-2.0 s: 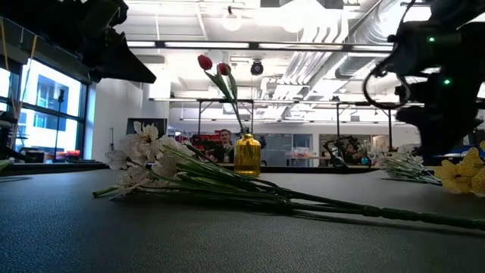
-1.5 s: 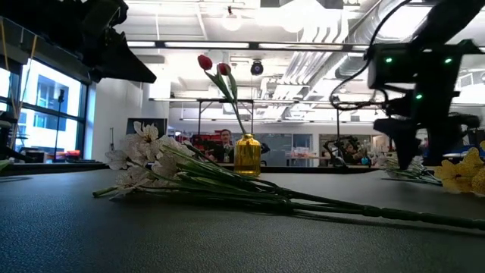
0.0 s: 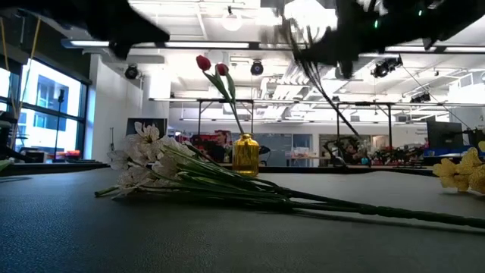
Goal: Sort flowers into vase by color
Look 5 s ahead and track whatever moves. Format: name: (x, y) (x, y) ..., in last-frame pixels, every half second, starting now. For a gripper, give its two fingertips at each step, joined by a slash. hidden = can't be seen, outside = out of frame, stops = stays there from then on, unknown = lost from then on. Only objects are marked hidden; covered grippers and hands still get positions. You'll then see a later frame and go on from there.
small white flower bunch: (305, 55) (289, 48) (274, 41) (259, 34) (261, 36) (218, 22) hidden hidden hidden hidden hidden
left gripper: (169, 36)/(166, 40) (203, 29)/(200, 34) (236, 23)/(234, 28) (270, 17)/(268, 22) (273, 19)/(271, 23) (235, 15)/(232, 21) outside outside outside outside outside
right gripper: (296, 58)/(296, 54) (282, 41)/(283, 37) (269, 24)/(270, 19) (255, 7)/(257, 2) (256, 10)/(262, 3) (288, 2)/(299, 4) outside outside outside outside (321, 7)/(326, 6)

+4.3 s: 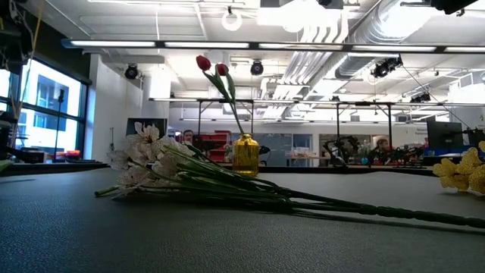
right gripper: outside (321, 7)/(326, 6) (321, 8)/(326, 7) (321, 9)/(327, 9) (321, 9)/(327, 9) (321, 9)/(327, 9) (321, 9)/(327, 9) (321, 9)/(327, 9) (321, 10)/(326, 10) (319, 13)/(326, 13) (320, 16)/(325, 16)

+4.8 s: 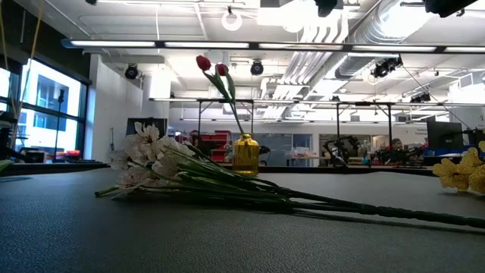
red tulip: (180, 177) (180, 177) (180, 177) (180, 177) (175, 177) (174, 163) (199, 100) (235, 52) (246, 42) (242, 60) (242, 75)
left gripper: outside outside outside (162, 174)/(179, 168) (164, 181)/(175, 176) (174, 166)/(179, 164) (202, 102)/(207, 99) (237, 64)/(239, 60) (249, 39)/(250, 36) (247, 52)/(248, 48) (247, 67)/(248, 63)
right gripper: (319, 16)/(325, 16) (320, 17)/(326, 17) (321, 18)/(327, 18) (322, 20)/(328, 20) (322, 23)/(328, 23) (324, 23)/(330, 23) (341, 24)/(346, 24) (354, 12)/(356, 9) (357, 13)/(361, 24) stops

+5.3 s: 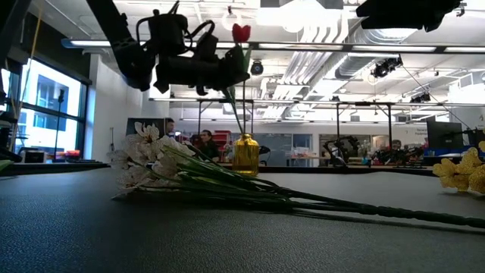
red tulip: (242, 85) (235, 89) (228, 93) (223, 94) stops
left gripper: (248, 78)/(249, 74) (238, 66)/(230, 62) (227, 54)/(211, 49) (214, 38)/(196, 36) (202, 36)/(189, 35) outside outside outside outside outside outside
right gripper: (357, 13)/(361, 24) (357, 13)/(361, 24) (357, 13)/(361, 24) (357, 13)/(361, 24) (357, 13)/(361, 24) (355, 15)/(360, 26) (354, 17)/(359, 27) (323, 19)/(327, 27) (229, 27)/(238, 39) (72, 68)/(93, 99) (0, 153)/(0, 175)

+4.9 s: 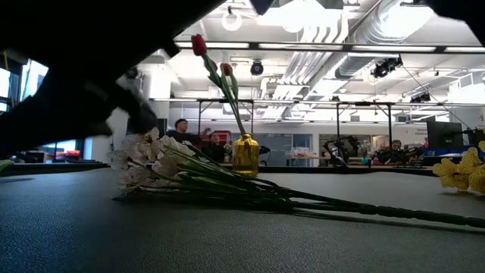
red tulip: (3, 165) hidden (19, 170) (217, 96) (305, 123) (336, 165) (339, 177) (337, 177) (337, 177) (323, 152) (288, 91)
left gripper: outside outside outside outside outside outside (151, 14)/(159, 7) (150, 17)/(154, 8) (141, 17)/(142, 7) (129, 14)/(128, 5) (112, 7)/(110, 2)
right gripper: (0, 143)/(0, 165) (0, 182)/(0, 203) (79, 174)/(87, 178) (221, 99)/(226, 103) (302, 118)/(306, 122) (336, 157)/(341, 160) (327, 174)/(337, 175) (319, 174)/(333, 176) (323, 179)/(331, 181) (312, 155)/(317, 157) (280, 88)/(284, 91)

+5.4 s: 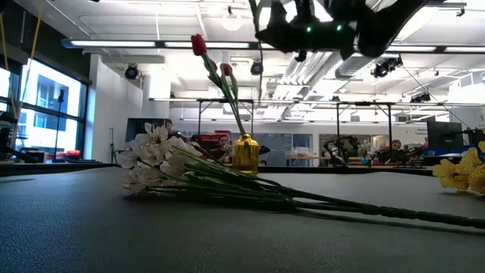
red tulip: (259, 42) (253, 71) (244, 85) (238, 92) (232, 99) (228, 105) stops
right gripper: (255, 34)/(258, 38) (252, 64)/(253, 68) (242, 84)/(252, 71) (243, 80)/(254, 69) (246, 70)/(255, 68) (251, 56)/(259, 62) (266, 26)/(275, 36) (261, 33)/(268, 54) (255, 144)/(264, 154) (268, 199)/(277, 209) (277, 159)/(288, 165)

